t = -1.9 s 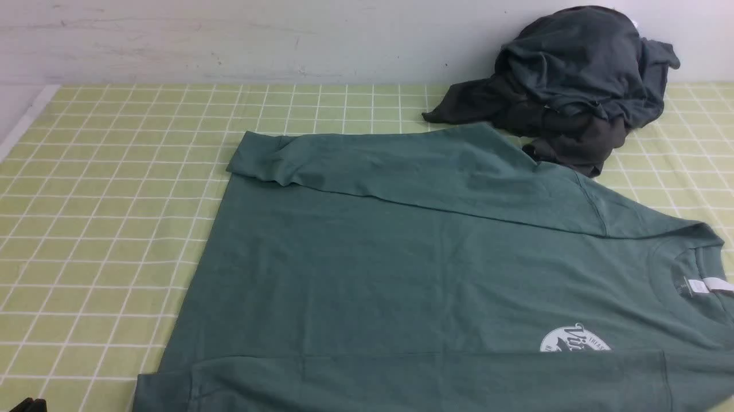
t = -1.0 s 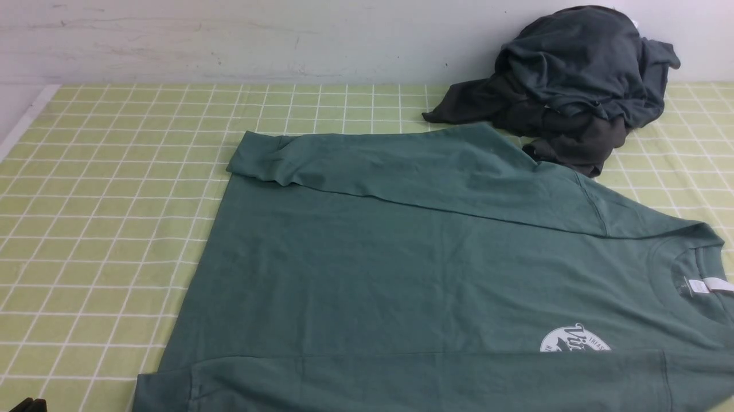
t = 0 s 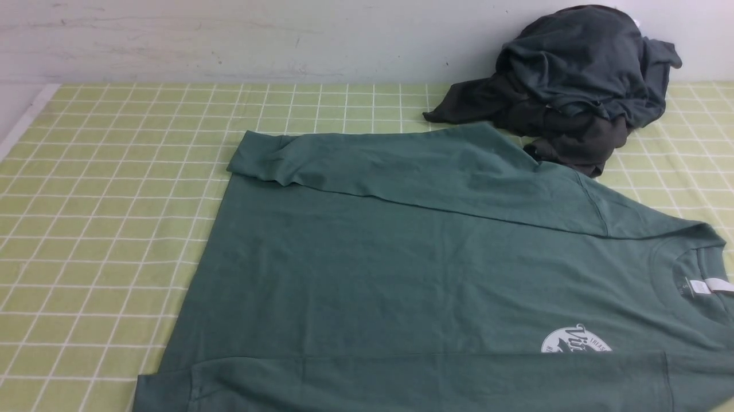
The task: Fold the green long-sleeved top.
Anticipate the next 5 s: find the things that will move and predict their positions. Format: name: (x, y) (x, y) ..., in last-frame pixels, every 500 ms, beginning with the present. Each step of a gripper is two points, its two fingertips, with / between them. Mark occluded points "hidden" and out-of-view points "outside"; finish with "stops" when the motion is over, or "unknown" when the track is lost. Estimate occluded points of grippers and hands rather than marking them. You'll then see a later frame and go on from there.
robot's left gripper: outside outside (146, 346)/(162, 347) (139, 380)/(176, 378) (158, 356)/(162, 355) (174, 201)/(177, 201) (212, 156)/(238, 157) (235, 164)/(254, 164) (243, 129)/(244, 130) (192, 188)/(194, 189) (166, 271)/(189, 275)
robot's right gripper: outside outside (632, 339)/(632, 339) (610, 324)/(610, 324) (608, 323)/(608, 323) (607, 322)/(607, 322) (606, 322)/(606, 322) (605, 313)/(605, 313) (608, 312)/(608, 312) (608, 315)/(608, 315) (605, 322)/(605, 322)

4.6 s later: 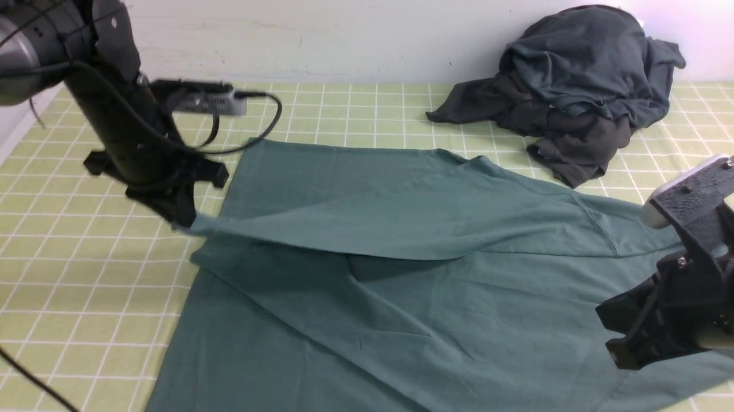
green long-sleeved top: (435, 288) (434, 289) (434, 289) (434, 290) (434, 290) (434, 290) (434, 290) (434, 290) (434, 287) (434, 284) (426, 250)
robot's left gripper: (182, 225)/(184, 225) (165, 281)/(198, 290) outside outside outside outside (156, 411)/(156, 411) (157, 411)/(157, 411) outside (161, 401)/(162, 401) (177, 243)/(177, 243)
robot's right gripper: (608, 316)/(608, 316) (605, 326)/(605, 326) (591, 334)/(591, 334) (583, 337)/(583, 337) (580, 339)/(580, 339) (578, 340)/(578, 340) (580, 326)/(580, 326) (667, 389)/(664, 354) outside/(656, 389) (674, 376)/(673, 375) (689, 289)/(689, 289)

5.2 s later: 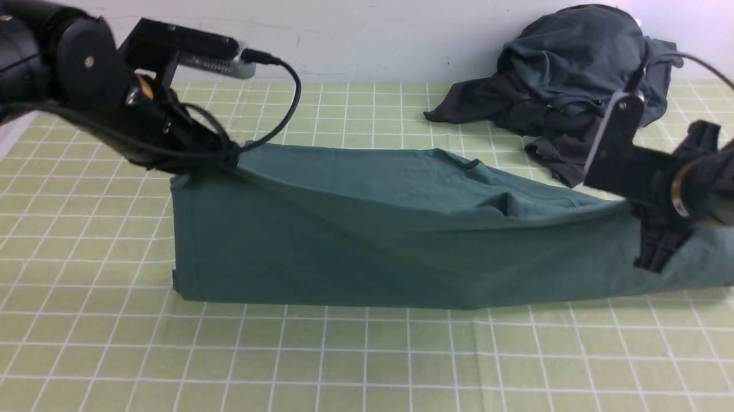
green long-sleeved top: (422, 232) (429, 225) (436, 218) (442, 212) (442, 211) (442, 211) (442, 211) (441, 209) (440, 207) (406, 212) (385, 215)
robot's left gripper: (194, 159)/(194, 159) (245, 113)/(245, 113) (220, 116)/(246, 118) (226, 86)/(234, 87) (206, 62)/(206, 62) (32, 241)/(32, 241) (43, 374)/(43, 374) (60, 362)/(60, 362) (69, 357)/(69, 357) (76, 352)/(76, 352) (77, 352)/(77, 353)
robot's right gripper: (645, 202)/(645, 201) (597, 167)/(597, 166) (602, 148)/(619, 142) (487, 207)/(487, 207) (498, 120)/(501, 119) (667, 176)/(679, 174) (703, 230)/outside (695, 252)/(699, 253) (719, 100)/(723, 100) (363, 140)/(366, 140) (282, 178)/(290, 176)

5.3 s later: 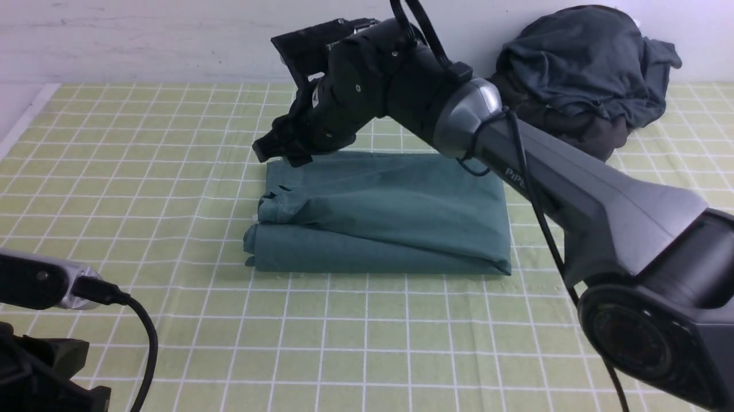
robot's left gripper: (77, 353)/(77, 353) (79, 345)/(79, 345) (79, 344)/(79, 344) (49, 329)/(49, 329) (49, 329)/(49, 329) (49, 329)/(49, 329) (48, 329)/(48, 329) (48, 329)/(48, 329) (48, 329)/(48, 329) (26, 354)/(26, 354) outside
robot's right gripper: (286, 155)/(310, 146) (272, 232)/(273, 231) (319, 149)/(319, 149) outside outside (685, 339)/(685, 339) outside outside stops

